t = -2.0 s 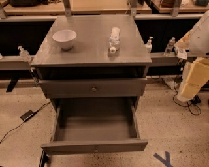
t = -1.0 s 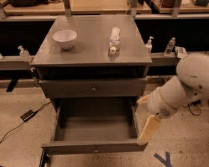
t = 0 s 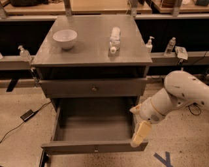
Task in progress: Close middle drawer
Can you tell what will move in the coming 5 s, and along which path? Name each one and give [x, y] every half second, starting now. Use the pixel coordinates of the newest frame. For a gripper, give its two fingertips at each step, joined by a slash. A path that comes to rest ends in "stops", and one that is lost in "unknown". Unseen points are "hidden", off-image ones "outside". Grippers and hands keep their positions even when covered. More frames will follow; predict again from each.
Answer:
robot gripper: [130, 110]/[134, 145] [124, 118]/[127, 149] [121, 121]/[124, 152] [117, 126]/[122, 158] [109, 138]/[114, 166] [105, 151]/[107, 164] [104, 157]/[105, 163] [104, 160]/[105, 163] [106, 159]/[107, 161] [108, 155]/[109, 158] [110, 153]/[111, 155]

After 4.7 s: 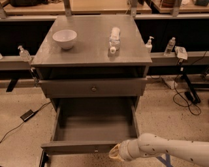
grey drawer with knob: [95, 126] [95, 125] [95, 123] [95, 120] [95, 118] [95, 113] [95, 110] [95, 109] [95, 105] stops
robot gripper: [109, 154]/[110, 157] [111, 152]/[112, 154] [112, 148]/[112, 151] [112, 144]/[113, 146] [112, 139]/[113, 141] [112, 135]/[113, 137] [112, 130]/[113, 133] [112, 126]/[113, 128] [113, 121]/[113, 123] [113, 125]/[114, 127] [112, 125]/[113, 128]

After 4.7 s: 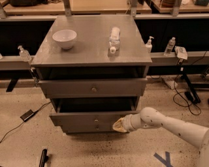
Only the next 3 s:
grey drawer with knob: [95, 105] [95, 105] [95, 105] [96, 101] [96, 100] stops
robot gripper: [113, 126]/[114, 128] [112, 125]/[112, 127] [111, 120]/[111, 122] [110, 114]/[110, 116] [109, 113]/[110, 115] [109, 114]/[110, 116] [109, 115]/[110, 117]

